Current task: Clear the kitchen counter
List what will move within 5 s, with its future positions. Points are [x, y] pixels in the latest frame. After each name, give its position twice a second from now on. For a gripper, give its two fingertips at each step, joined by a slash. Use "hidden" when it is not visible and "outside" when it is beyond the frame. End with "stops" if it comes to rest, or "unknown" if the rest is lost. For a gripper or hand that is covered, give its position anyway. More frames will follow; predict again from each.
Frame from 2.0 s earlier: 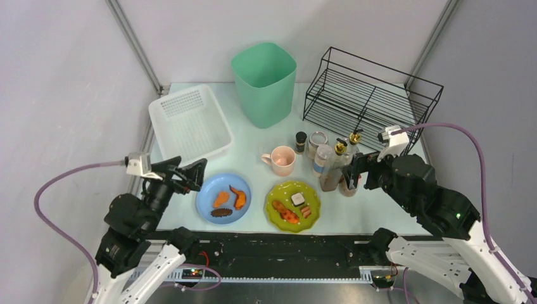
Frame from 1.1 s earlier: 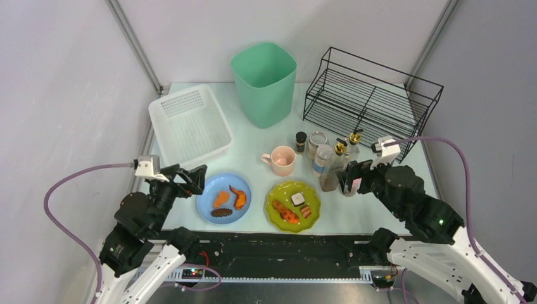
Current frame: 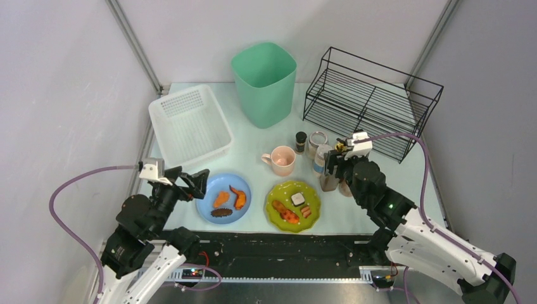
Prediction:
glass bottle with gold spout: [333, 168] [333, 168] [333, 168] [336, 174] [336, 186] [333, 165] [327, 121] [338, 82] [347, 59] [348, 48] [349, 41]
robot's right gripper: [325, 154]/[346, 150] [330, 154]/[345, 152] [333, 152]/[342, 151] [336, 159]/[345, 157] [335, 172]/[342, 168] [331, 154]/[339, 148] [318, 102]/[328, 96] [337, 53]/[348, 51] [358, 21]/[368, 21] [363, 10]/[372, 11] [366, 2]/[375, 4]

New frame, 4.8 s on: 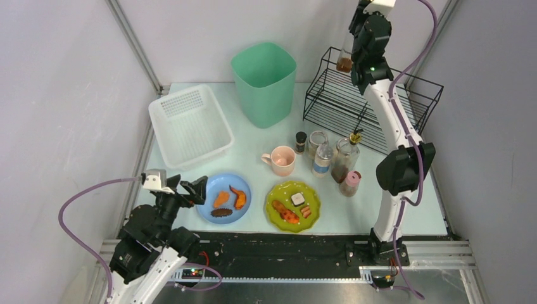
glass bottle with gold spout: [349, 41] [349, 42] [348, 42] [346, 47] [344, 50] stops
robot's right gripper: [363, 8]/[372, 9] [365, 1]/[374, 3] [360, 11]/[369, 12] [350, 26]/[358, 27] [347, 30]/[355, 31] [343, 34]/[358, 37] [347, 36]/[370, 40] [355, 62]/[383, 63] [360, 124]/[388, 118] [351, 162]/[375, 157] [347, 156]/[369, 153]

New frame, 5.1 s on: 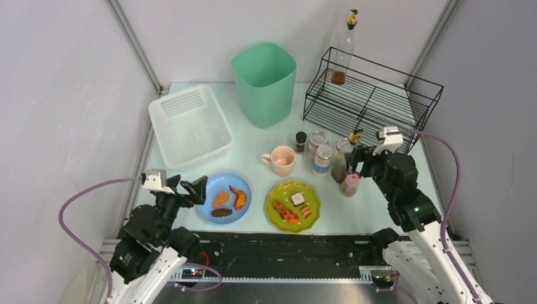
glass bottle with gold spout: [346, 159] [346, 159] [345, 159] [345, 160] [350, 154] [356, 148] [363, 133] [374, 100] [381, 65] [379, 44] [376, 44]
robot's right gripper: [346, 154]/[369, 151] [341, 143]/[362, 142] [344, 140]/[358, 140] [348, 142]/[356, 142] [349, 147]/[357, 146] [356, 137]/[365, 136] [370, 114]/[380, 112] [382, 66]/[394, 66] [392, 30]/[402, 31] [396, 3]/[405, 5] [391, 7]/[400, 9]

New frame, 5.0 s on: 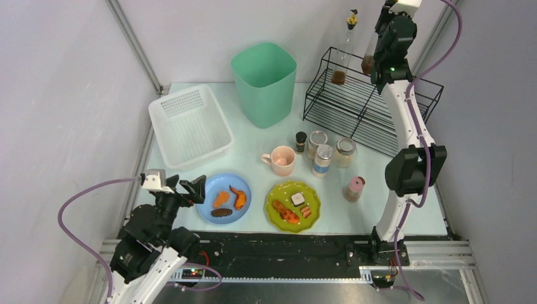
glass bottle with gold spout: [376, 44] [374, 47] [370, 51] [364, 55] stops
robot's right gripper: [391, 7]/[400, 9] [393, 9]/[401, 11] [386, 18]/[394, 21] [369, 32]/[377, 34] [368, 35]/[377, 37] [370, 29]/[390, 35] [365, 54]/[391, 56] [335, 117]/[358, 114] [314, 159]/[334, 153] [314, 155]/[339, 152] [312, 153]/[336, 151]

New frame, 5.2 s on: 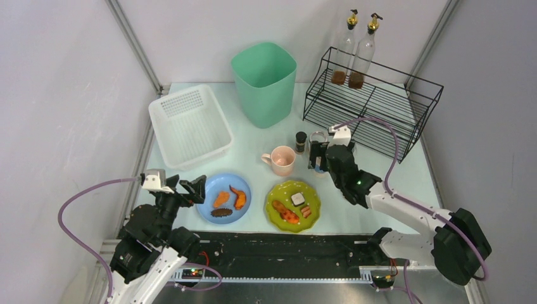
tall jar with blue label: [322, 160] [322, 160] [323, 161] [327, 153] [339, 126] [371, 95] [396, 80] [403, 65] [398, 58] [392, 63] [388, 69]
robot's right gripper: [311, 153]/[335, 151] [312, 155]/[334, 154] [316, 156]/[331, 155] [321, 149]/[337, 147] [334, 121]/[354, 118] [371, 87]/[392, 88] [400, 71]/[421, 75] [402, 47]/[421, 52] [397, 46]/[414, 51] [390, 52]/[407, 57] [387, 56]/[403, 60]

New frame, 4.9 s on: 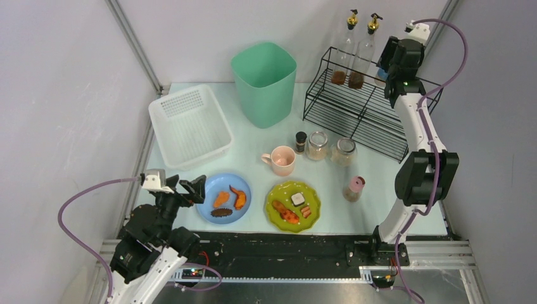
tall jar with blue label: [388, 68] [386, 75] [383, 80] stops
robot's right gripper: [388, 55]/[404, 60] [382, 66]/[398, 70] [381, 68]/[396, 73] [379, 68]/[398, 73] [386, 69]/[410, 75] [354, 125]/[377, 127] [349, 161]/[371, 164] [348, 179]/[367, 189] stops

